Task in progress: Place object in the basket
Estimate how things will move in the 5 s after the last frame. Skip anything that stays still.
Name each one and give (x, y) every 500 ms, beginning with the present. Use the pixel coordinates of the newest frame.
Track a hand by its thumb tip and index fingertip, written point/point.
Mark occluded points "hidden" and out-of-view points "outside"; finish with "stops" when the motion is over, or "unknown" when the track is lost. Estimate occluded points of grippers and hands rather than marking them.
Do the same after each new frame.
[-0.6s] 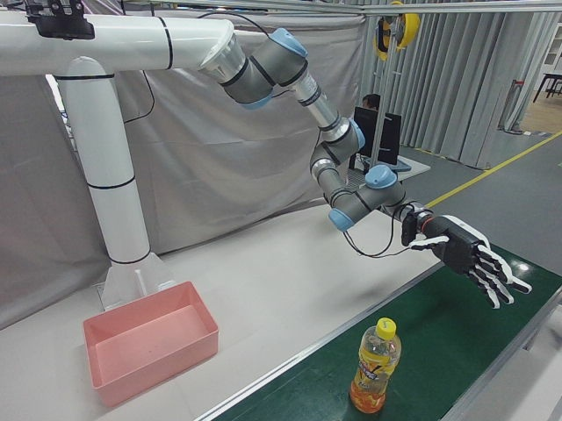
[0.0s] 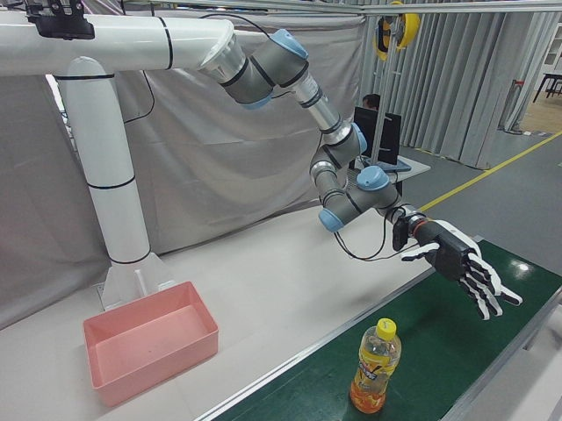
orange drink bottle with yellow cap: (375, 367) (375, 367) (375, 367) (375, 367) (375, 368) (374, 369) (373, 370) (366, 357) (348, 334) (318, 309) (273, 293)
five-fingered robot hand: (402, 258)/(521, 302) (380, 280)/(499, 329) (362, 299)/(483, 353) (354, 311)/(481, 368) (347, 323)/(479, 384) (336, 331)/(467, 397) (325, 339)/(456, 411) (338, 349)/(412, 383) (340, 343)/(359, 340) (307, 309)/(323, 310) (257, 289)/(268, 294)

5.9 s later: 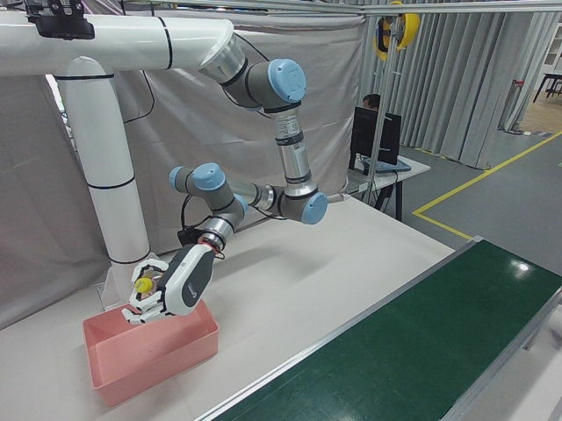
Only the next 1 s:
orange drink bottle with yellow cap: (161, 288) (164, 306) (167, 319)
five-fingered robot hand: (133, 280)/(133, 296) (127, 282)/(126, 311) (123, 284)/(122, 321)

